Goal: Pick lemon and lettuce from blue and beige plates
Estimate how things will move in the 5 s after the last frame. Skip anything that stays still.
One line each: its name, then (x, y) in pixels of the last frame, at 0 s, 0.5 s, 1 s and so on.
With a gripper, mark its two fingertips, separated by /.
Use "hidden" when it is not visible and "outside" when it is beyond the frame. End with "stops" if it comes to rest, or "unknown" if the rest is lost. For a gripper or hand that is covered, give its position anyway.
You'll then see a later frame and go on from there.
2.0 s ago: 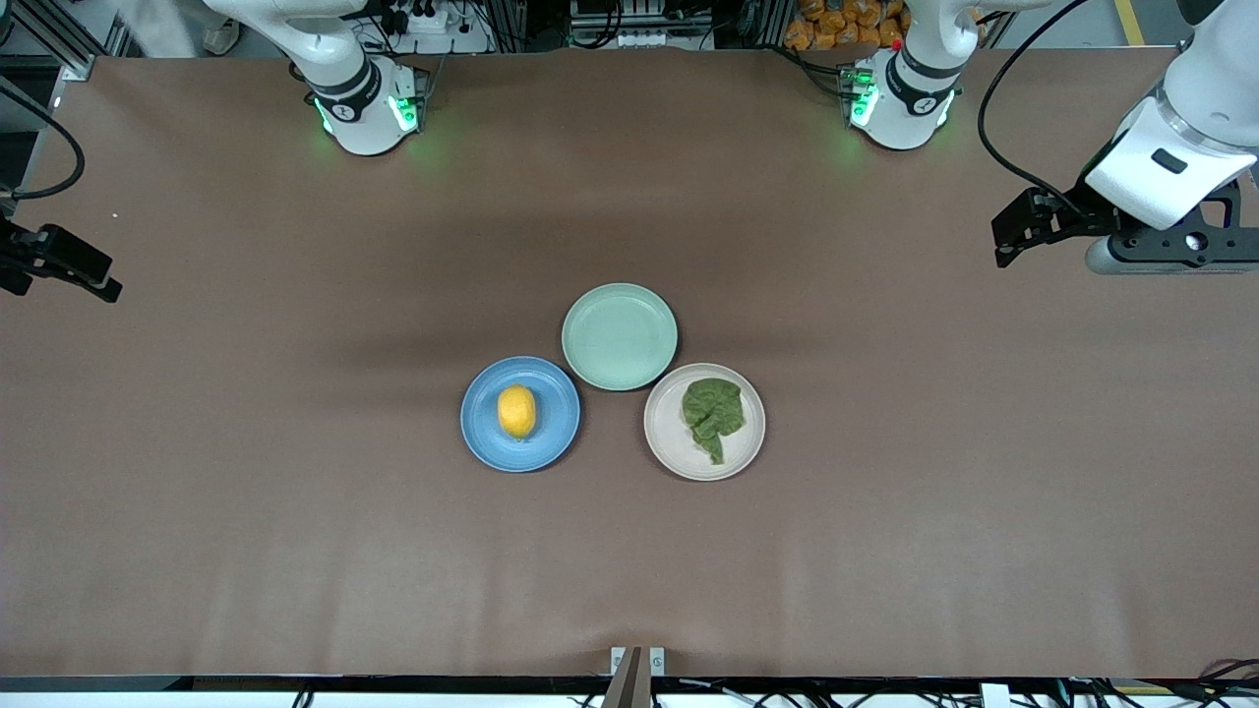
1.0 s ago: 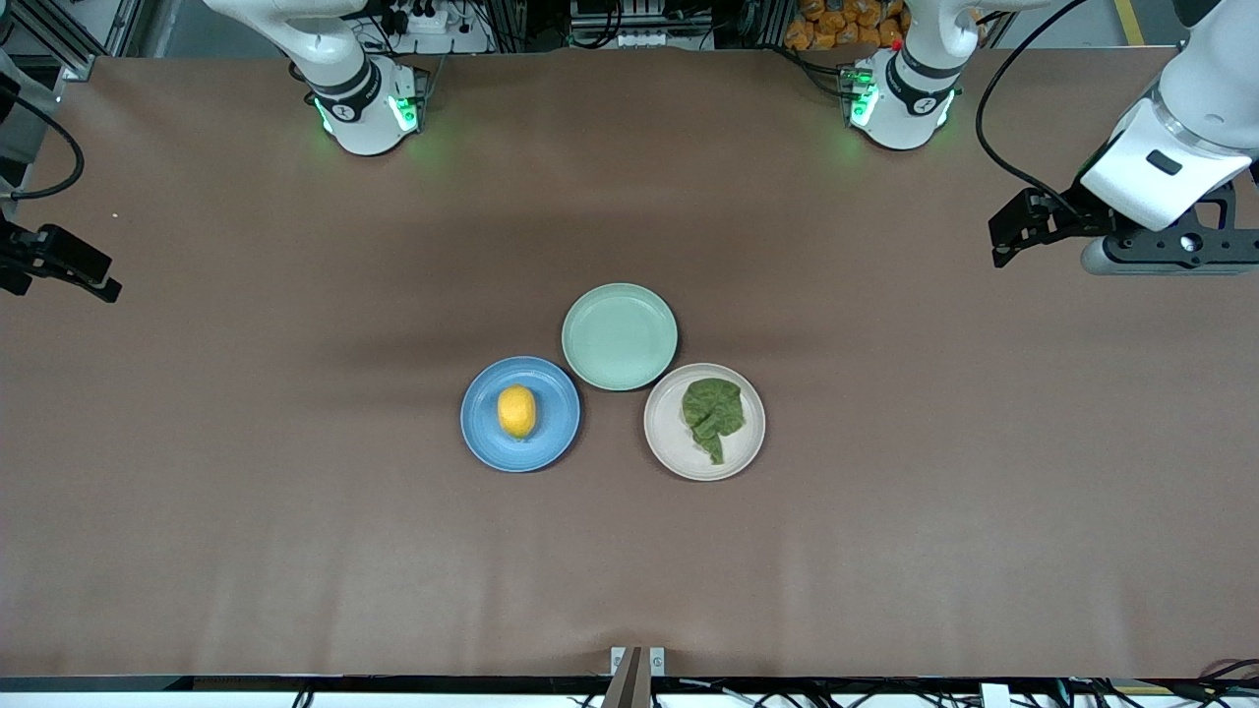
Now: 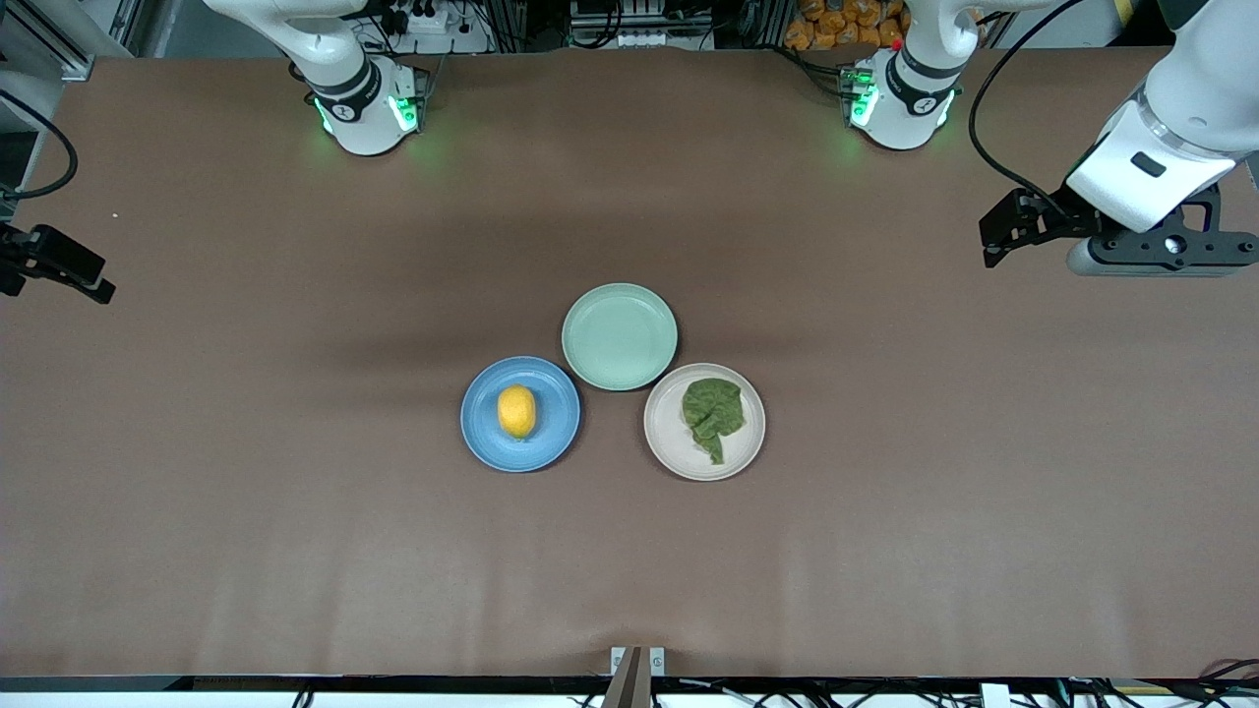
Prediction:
robot's left gripper: (990, 262)/(1074, 263) (988, 264)/(1071, 265) (980, 272)/(1062, 273) (951, 292)/(1029, 295) (871, 344)/(939, 342) (827, 381)/(888, 378) (769, 396)/(828, 391) (727, 405)/(784, 401) (722, 434)/(778, 433) (705, 435)/(760, 435) (697, 432)/(751, 433)
robot's right gripper: (24, 289)/(108, 296) (23, 288)/(106, 295) (27, 288)/(110, 295) (28, 290)/(111, 297) (23, 287)/(106, 295) (44, 297)/(124, 304) (105, 329)/(178, 334) (156, 338)/(228, 339) (254, 357)/(319, 356) (334, 389)/(394, 392) (416, 413)/(470, 419)

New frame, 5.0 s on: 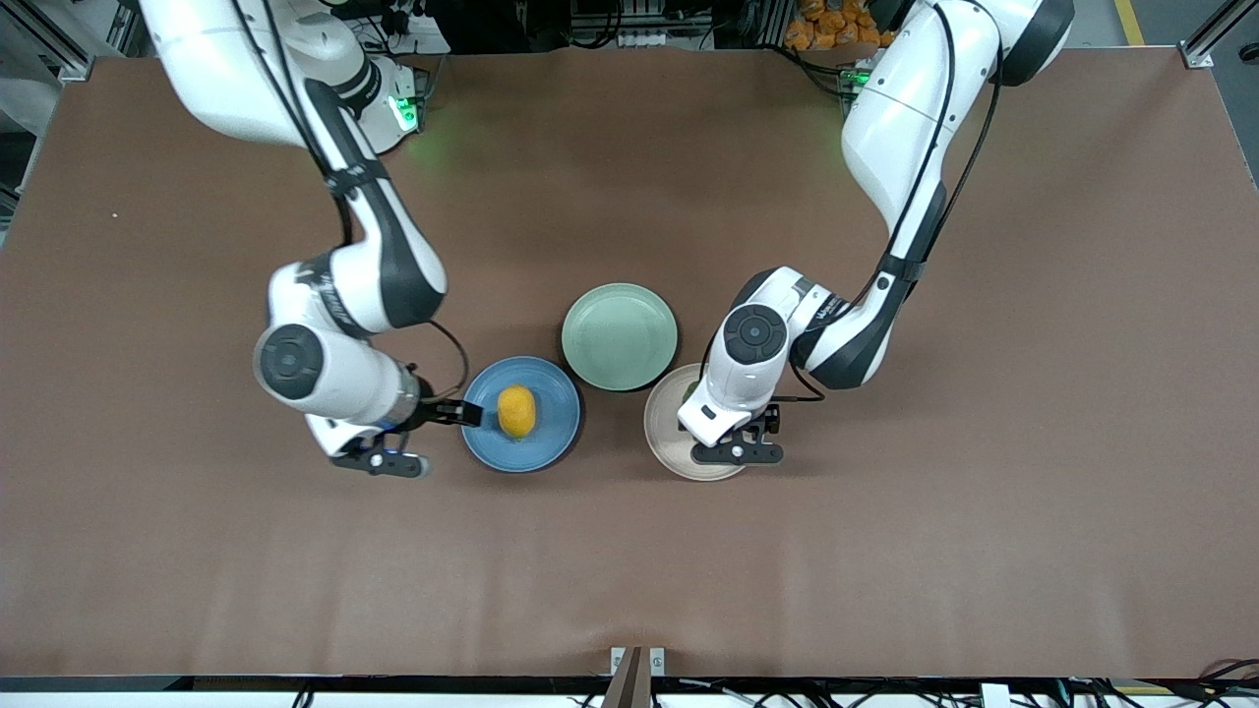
yellow lemon: (515, 411) (515, 411) (515, 411) (515, 411) (513, 412) (512, 413) (465, 410) (384, 403) (319, 401) (303, 407) (305, 409)
green lettuce leaf: hidden hidden (712, 415) (713, 415) (713, 416) (714, 417) hidden hidden hidden (913, 423) (920, 429)
robot's left gripper: (697, 432)/(751, 432) (694, 427)/(747, 429) (690, 424)/(742, 426) (690, 424)/(742, 425) (695, 425)/(719, 424) (708, 430)/(711, 430) (732, 428)/(735, 428) (774, 423)/(777, 423) (825, 427)/(828, 427) (899, 437)/(902, 437) (923, 433)/(937, 433)
robot's right gripper: (418, 413)/(473, 420) (467, 409)/(519, 416) (487, 405)/(537, 410) (493, 409)/(542, 413) (503, 412)/(537, 415) (500, 412)/(532, 416) (457, 413)/(492, 416) (359, 401)/(398, 402) (301, 402)/(340, 399) (280, 410)/(318, 406) (288, 414)/(323, 409)

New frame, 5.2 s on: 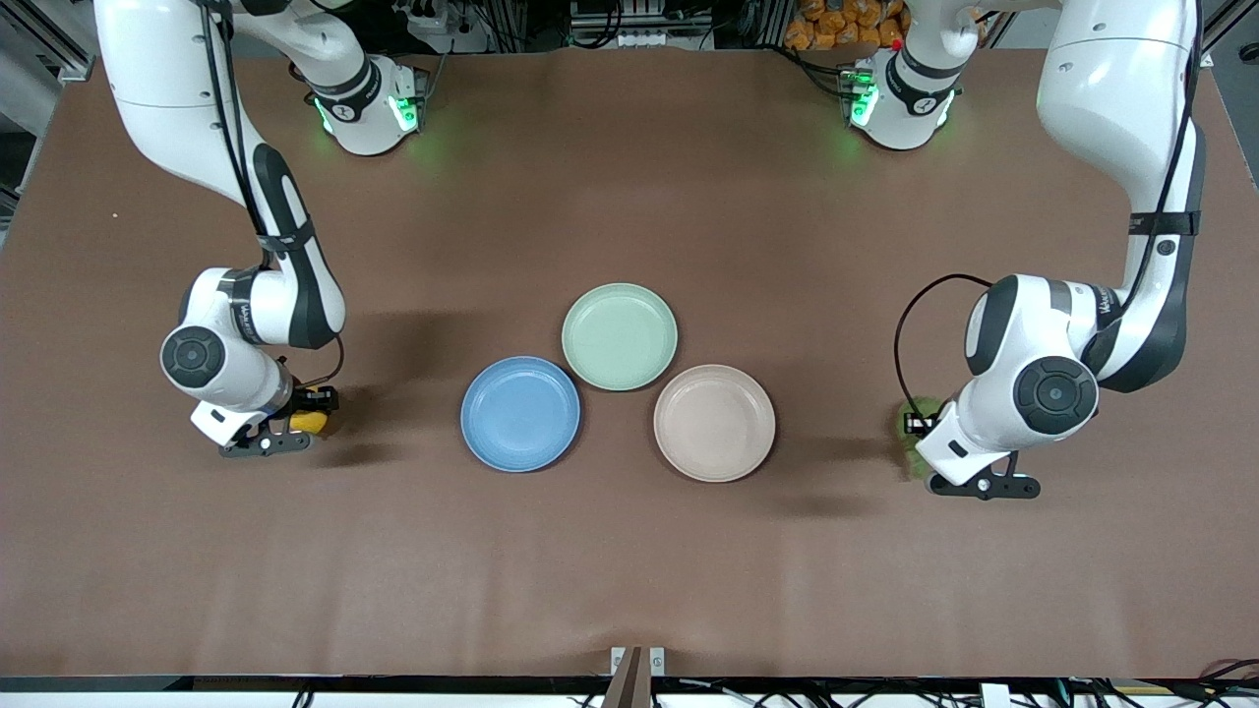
robot's left gripper: (923, 430)/(953, 430) (906, 396)/(965, 394) (921, 324)/(976, 317) (929, 297)/(986, 289) (970, 321)/(1035, 313) (1017, 311)/(1091, 304) (1047, 274)/(1126, 266) (1048, 264)/(1128, 257) (1056, 264)/(1136, 258) (1070, 264)/(1151, 260) (1074, 265)/(1155, 260)
robot's right gripper: (290, 413)/(325, 410) (290, 413)/(325, 409) (293, 411)/(327, 410) (293, 410)/(326, 408) (289, 401)/(338, 398) (279, 399)/(329, 395) (251, 391)/(302, 386) (220, 375)/(275, 365) (191, 348)/(250, 336) (155, 323)/(219, 306) (155, 328)/(222, 308)

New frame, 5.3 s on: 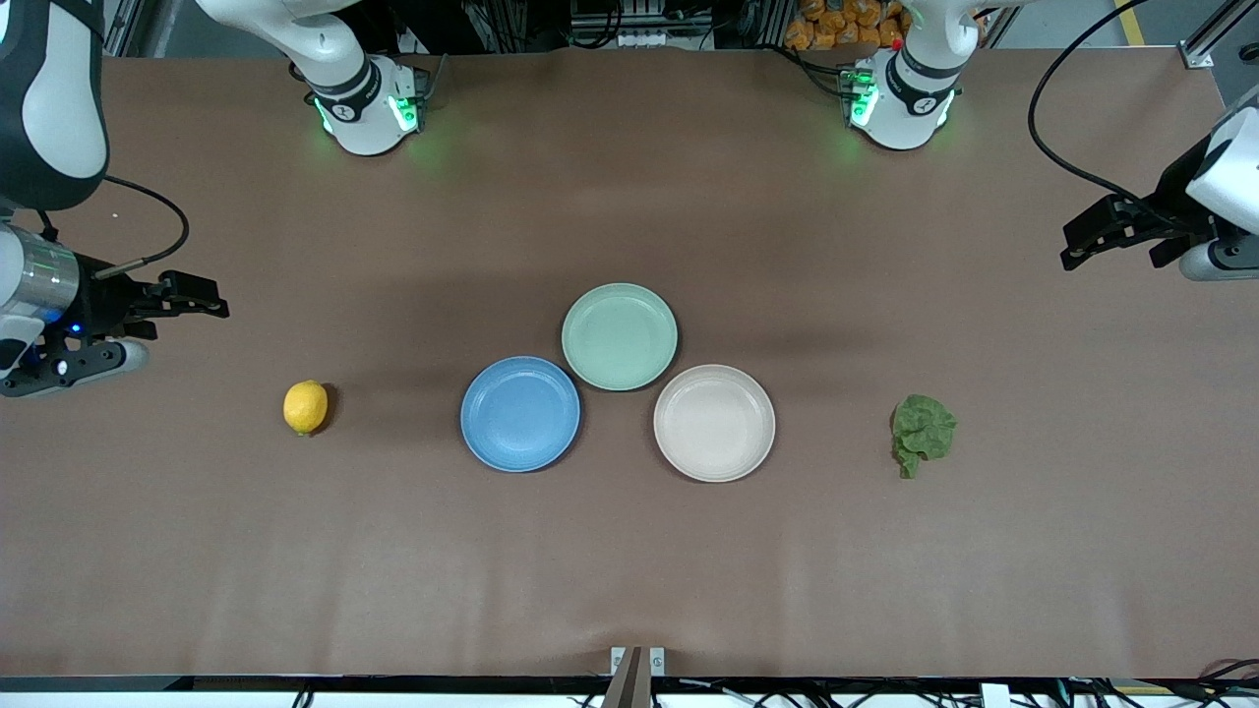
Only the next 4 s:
robot's right gripper: (158, 330)/(224, 310) (144, 337)/(215, 313) (78, 334)/(158, 311) (24, 320)/(112, 299) (5, 305)/(96, 291) outside/(93, 281) outside/(94, 281) (2, 273)/(100, 275) (22, 275)/(115, 274)

